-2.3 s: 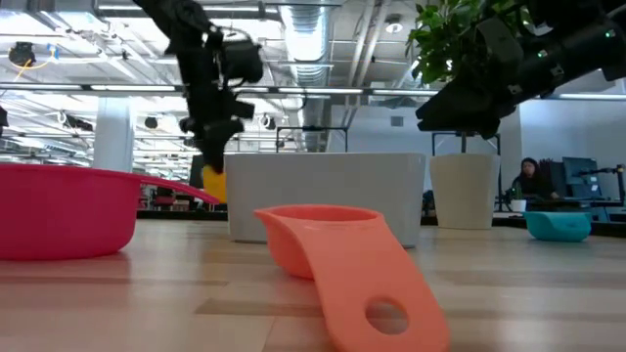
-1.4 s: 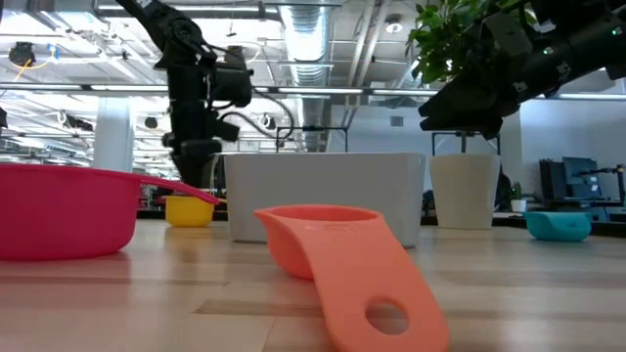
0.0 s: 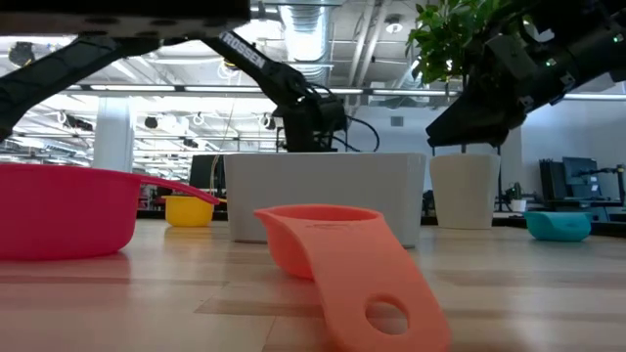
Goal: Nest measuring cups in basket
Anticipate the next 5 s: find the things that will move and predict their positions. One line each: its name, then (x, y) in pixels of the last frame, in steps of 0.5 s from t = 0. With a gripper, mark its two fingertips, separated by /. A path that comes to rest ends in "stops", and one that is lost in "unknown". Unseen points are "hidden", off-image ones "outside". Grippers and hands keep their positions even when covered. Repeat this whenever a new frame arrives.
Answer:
pink measuring cup: (61, 209) (61, 209) (61, 209) (61, 209) (61, 209) (61, 209) (61, 209) (60, 209) (57, 209) (50, 209) (33, 210)
blue measuring cup: hidden hidden hidden hidden hidden hidden (307, 106) (234, 66) (137, 118) (54, 165) (25, 190)
robot's left gripper: (305, 206)/(311, 209) (319, 183)/(322, 184) (350, 168)/(360, 170) (336, 182)/(347, 184) (318, 204)/(327, 206) (325, 191)/(325, 192) (290, 82)/(290, 82) (188, 20)/(188, 20) (60, 52)/(61, 52) outside outside

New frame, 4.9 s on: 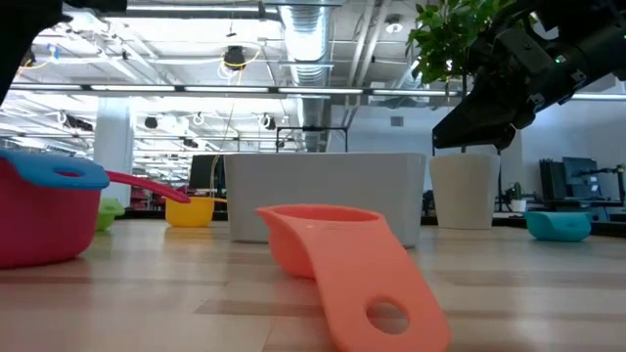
pink measuring cup: (33, 210) (33, 210) (33, 210) (46, 210) (51, 210) (77, 211) (180, 215) (183, 215) (183, 215) (186, 215) (191, 215)
blue measuring cup: (25, 190) (25, 190) (25, 190) (44, 193) (51, 195) (78, 194) (186, 193) (188, 193) (188, 193) (190, 193) (194, 192)
coral measuring cup: (348, 269) (348, 269) (348, 269) (348, 269) (348, 269) (352, 269) (369, 269) (376, 270) stops
robot's left gripper: outside outside outside (123, 123)/(123, 124) (48, 132)/(49, 133) (30, 194)/(29, 196) (100, 164)/(100, 164) (106, 99)/(104, 98) (24, 153)/(17, 152) (10, 237)/(4, 238) (111, 229)/(108, 230)
robot's right gripper: (432, 132)/(433, 144) (433, 133)/(434, 145) (433, 134)/(434, 145) (434, 134)/(434, 145) (438, 131)/(437, 142) (437, 128)/(436, 139) (437, 127)/(435, 138) (415, 93)/(409, 104) (301, 132)/(301, 132) (256, 197)/(256, 197) (233, 160)/(233, 160)

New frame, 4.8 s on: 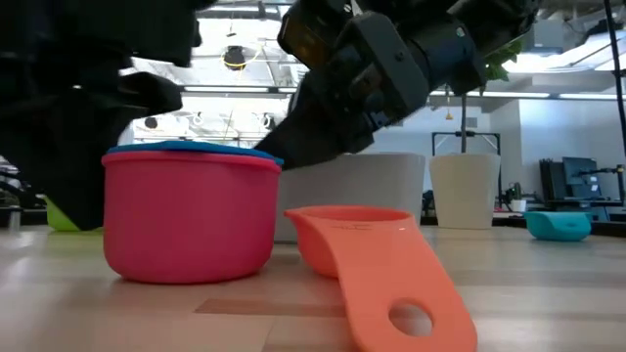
pink measuring cup: (188, 215) (195, 215) (198, 215) (198, 215) (198, 215) (210, 215) (221, 215) (223, 215) (223, 215) (223, 215) (203, 215)
blue measuring cup: (192, 193) (198, 192) (201, 192) (201, 192) (201, 192) (213, 192) (224, 193) (226, 194) (226, 194) (226, 194) (206, 194)
coral measuring cup: (378, 270) (378, 270) (378, 270) (378, 270) (378, 270) (379, 270) (370, 271) (363, 271) stops
robot's left gripper: (92, 229)/(89, 230) (140, 224)/(137, 226) (134, 226)/(131, 227) (151, 223)/(149, 224) (175, 220)/(172, 221) (211, 210)/(210, 211) (179, 206)/(177, 207) (270, 112)/(268, 112) (338, 87)/(310, 85) (346, 137)/(310, 138) (319, 196)/(285, 200)
robot's right gripper: (238, 170)/(238, 170) (234, 162)/(234, 162) (272, 171)/(272, 171) (256, 166)/(256, 166) (285, 161)/(285, 161) (285, 187)/(285, 187) (290, 171)/(290, 171) (371, 97)/(371, 97) (446, 68)/(444, 70) (446, 79)/(443, 81) (442, 82)/(441, 84)

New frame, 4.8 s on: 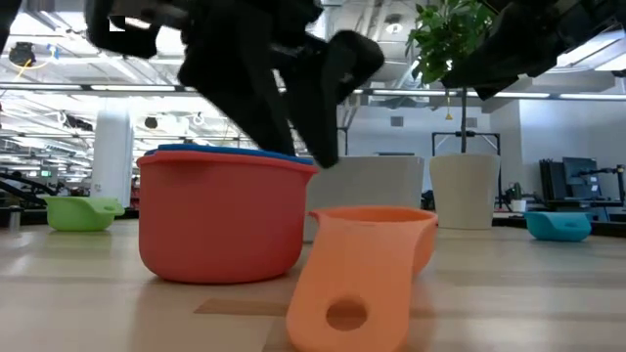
pink measuring cup: (223, 215) (172, 214) (122, 213) (96, 208) (86, 201) (84, 205) stops
blue measuring cup: (226, 194) (175, 194) (125, 194) (98, 191) (87, 187) (84, 192) stops
coral measuring cup: (362, 271) (368, 270) (375, 269) stops
robot's left gripper: (330, 169)/(291, 170) (292, 199)/(287, 199) (192, 199)/(191, 200) (95, 197)/(93, 198) (72, 195)/(73, 196) (71, 201)/(80, 203) (154, 129)/(168, 132) (201, 148)/(212, 157) (197, 167)/(207, 173) (167, 207)/(176, 214) (176, 209)/(177, 210)
robot's right gripper: (444, 81)/(442, 83) (442, 82)/(441, 84) (446, 82)/(445, 83) (446, 82)/(445, 83) (444, 83)/(442, 84) (444, 83)/(442, 86) (443, 81)/(441, 83) (452, 103)/(449, 106) (457, 125)/(455, 126) stops

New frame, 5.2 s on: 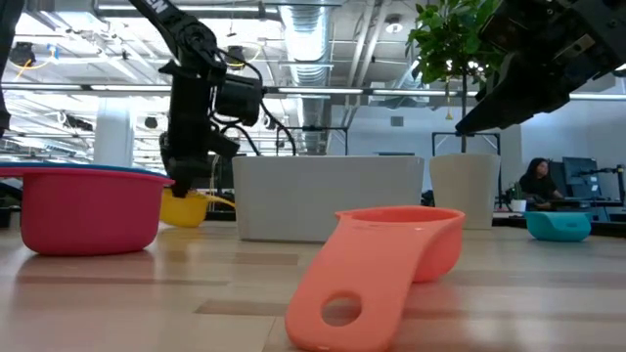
pink measuring cup: (85, 209) (85, 209) (85, 209) (78, 209) (69, 209) stops
blue measuring cup: (85, 197) (85, 197) (85, 197) (78, 196) (69, 196) stops
yellow measuring cup: (185, 207) (159, 151) (133, 94) (103, 119) (72, 164) (72, 164) (72, 164) (71, 172) (69, 179) (67, 185) (67, 185)
robot's left gripper: (178, 202)/(178, 203) (187, 119)/(187, 119) (195, 74)/(194, 74) (160, 110)/(158, 110) (135, 133)/(126, 133) (183, 120)/(176, 120) (165, 90)/(167, 87) (57, 102)/(74, 92) (50, 138)/(63, 134) (96, 129)/(98, 127) (25, 114)/(23, 113)
robot's right gripper: (458, 128)/(457, 129) (450, 124)/(449, 125) (424, 119)/(424, 120) (408, 105)/(408, 107) (409, 104)/(409, 106) (410, 104)/(410, 106) (419, 109)/(418, 111) (421, 109)/(421, 111) (420, 110)/(420, 112) (421, 110)/(420, 112) (404, 108)/(403, 108)

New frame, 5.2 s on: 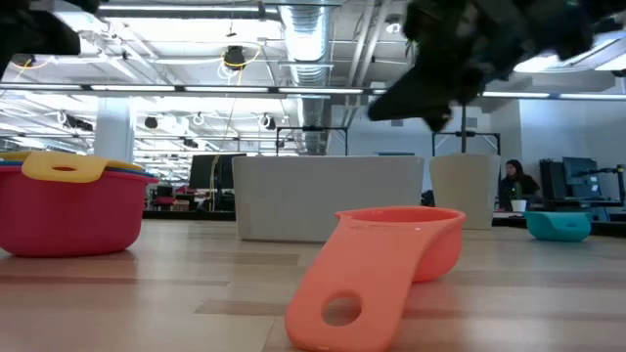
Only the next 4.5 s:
pink measuring cup: (66, 209) (66, 209) (66, 209) (73, 209) (111, 209) (129, 209) (151, 210) (158, 210) (166, 209) (170, 209)
blue measuring cup: (66, 196) (66, 196) (66, 196) (71, 195) (107, 195) (124, 195) (144, 195) (152, 194) (160, 194) (164, 194)
yellow measuring cup: (67, 185) (67, 185) (67, 185) (88, 182) (133, 182) (150, 181) (177, 182) (184, 181) (192, 181) (197, 181)
white rectangular basket: (328, 198) (328, 198) (328, 198) (328, 198) (328, 198) (328, 198) (329, 198) (333, 198) (338, 198) (340, 198)
robot's left gripper: outside outside outside outside (26, 189)/(26, 189) (52, 181)/(52, 181) (63, 163)/(63, 163) (12, 199)/(12, 199) (22, 271)/(22, 271) (125, 230)/(125, 230)
robot's right gripper: (365, 113)/(365, 114) (264, 134)/(265, 134) (212, 124)/(212, 124) (233, 167)/(233, 167) (236, 177)/(236, 177) (219, 158)/(219, 158) (211, 126)/(211, 126) (277, 201)/(277, 201) (249, 206)/(249, 207) (246, 201)/(246, 201)

